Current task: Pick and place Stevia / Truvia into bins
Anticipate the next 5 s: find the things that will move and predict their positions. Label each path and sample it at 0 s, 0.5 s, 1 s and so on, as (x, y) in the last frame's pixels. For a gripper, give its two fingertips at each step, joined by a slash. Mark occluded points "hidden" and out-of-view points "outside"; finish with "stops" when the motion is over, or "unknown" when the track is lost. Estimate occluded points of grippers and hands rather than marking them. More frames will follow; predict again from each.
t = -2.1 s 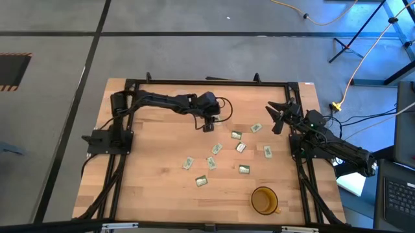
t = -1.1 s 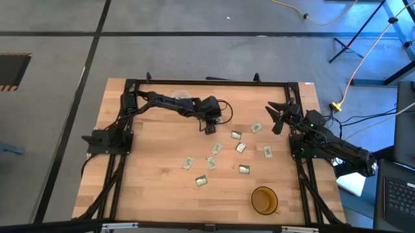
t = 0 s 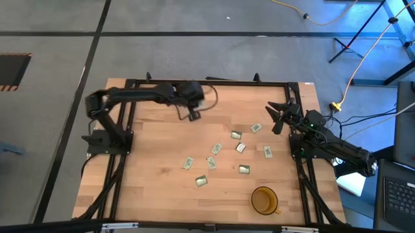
robot's left gripper: (198, 102)/(198, 103) (182, 93)/(182, 93) (181, 100)/(182, 100) (180, 100)/(182, 102) (194, 122)/(193, 126) (194, 151)/(193, 156) (190, 154)/(190, 158) (189, 157)/(188, 160) (187, 158)/(187, 158) (187, 129)/(187, 129) (183, 93)/(183, 93)

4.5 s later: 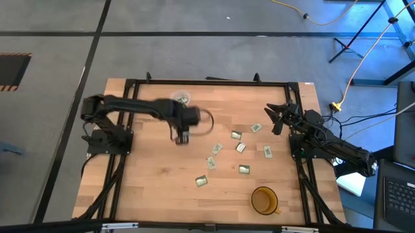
robot's left gripper: (187, 129)/(187, 129) (183, 93)/(183, 93) (178, 97)/(178, 97) (176, 93)/(178, 95) (185, 95)/(186, 98) (199, 122)/(199, 125) (202, 135)/(201, 137) (202, 130)/(201, 133) stops
robot's right gripper: (265, 108)/(267, 104) (265, 108)/(267, 104) (265, 108)/(267, 104) (265, 108)/(267, 105) (265, 108)/(267, 105) (264, 110)/(266, 106) (261, 115)/(263, 111) (260, 116)/(263, 113) (260, 125)/(264, 123) (258, 128)/(262, 126) (261, 127)/(262, 127)

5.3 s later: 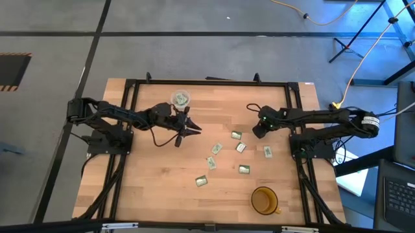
green and white sweetener packet: hidden (244, 119) (228, 117) (216, 115) (212, 116) (212, 116) (211, 116) (211, 116) (208, 115) (190, 102) (183, 99)
robot's left gripper: (202, 130)/(201, 133) (205, 122)/(205, 124) (210, 123)/(210, 125) (208, 118)/(209, 120) (208, 120)/(209, 122) (207, 114)/(209, 118) (207, 113)/(210, 117) (208, 113)/(209, 115) (208, 113)/(208, 113) (190, 96)/(190, 96) (182, 95)/(182, 95)
robot's right gripper: (261, 126)/(261, 126) (243, 116)/(243, 116) (226, 112)/(226, 112) (216, 112)/(216, 112) (213, 112)/(213, 112) (213, 112)/(213, 112) (211, 112)/(211, 112) (211, 113)/(211, 113) (214, 113)/(215, 109) (237, 119)/(240, 112) (241, 119)/(245, 112)

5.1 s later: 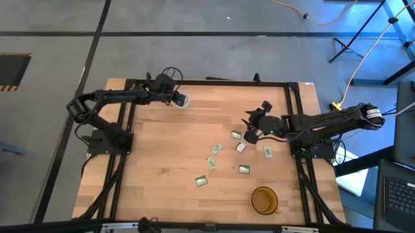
green and white sweetener packet: (236, 135) (236, 135) (236, 135) (236, 135) (236, 135) (236, 135) (236, 135) (229, 131) (220, 125) (215, 121) (214, 121)
robot's left gripper: (182, 96)/(182, 96) (181, 96)/(182, 97) (179, 91)/(181, 92) (194, 109)/(195, 111) (197, 120)/(197, 122) (195, 121)/(195, 124) (195, 121)/(195, 124) (195, 121)/(195, 124) (196, 118)/(197, 121) (206, 117)/(207, 120) (211, 118)/(212, 121)
robot's right gripper: (242, 119)/(245, 112) (242, 119)/(245, 112) (242, 120)/(246, 113) (240, 129)/(242, 122) (237, 130)/(240, 123) (239, 133)/(242, 129) (240, 136)/(241, 132) (241, 134)/(241, 134) (229, 123)/(229, 123) (218, 120)/(218, 120) (218, 120)/(218, 120)

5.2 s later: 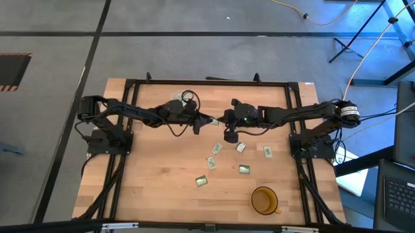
green and white sweetener packet: (214, 121) (213, 119) (202, 108) (189, 99) (183, 99) stops
robot's left gripper: (212, 117)/(213, 120) (212, 116)/(212, 116) (202, 108)/(202, 108) (190, 97)/(190, 97) (179, 98)/(179, 98) (176, 96)/(177, 97) (174, 86)/(176, 87) (183, 99)/(184, 102) (185, 113)/(185, 117) stops
robot's right gripper: (218, 120)/(218, 120) (218, 121)/(218, 120) (232, 122)/(235, 116) (240, 127)/(242, 121) (239, 123)/(242, 117) (239, 123)/(242, 117) (239, 127)/(242, 121) (240, 142)/(242, 136) (243, 147)/(244, 142) (244, 146)/(245, 144) (241, 140)/(241, 140)

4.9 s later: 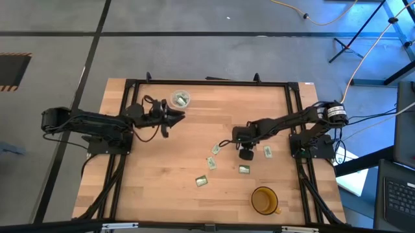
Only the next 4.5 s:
green and white sweetener packet: (241, 147) (221, 128) (213, 120) (212, 120) (202, 112) (187, 101) (184, 99) stops
robot's left gripper: (185, 113)/(185, 116) (192, 119)/(192, 121) (207, 120)/(208, 121) (211, 120)/(211, 122) (209, 117)/(209, 117) (188, 101)/(188, 101) (181, 98)/(181, 99) (180, 100)/(181, 101) (178, 93)/(179, 93) (179, 90)/(180, 92)
robot's right gripper: (243, 144)/(243, 144) (221, 120)/(221, 120) (216, 118)/(216, 118) (213, 117)/(213, 117) (219, 120)/(220, 115) (243, 126)/(246, 119) (243, 128)/(246, 120) (243, 128)/(246, 120) (248, 128)/(250, 121) (259, 143)/(263, 137)

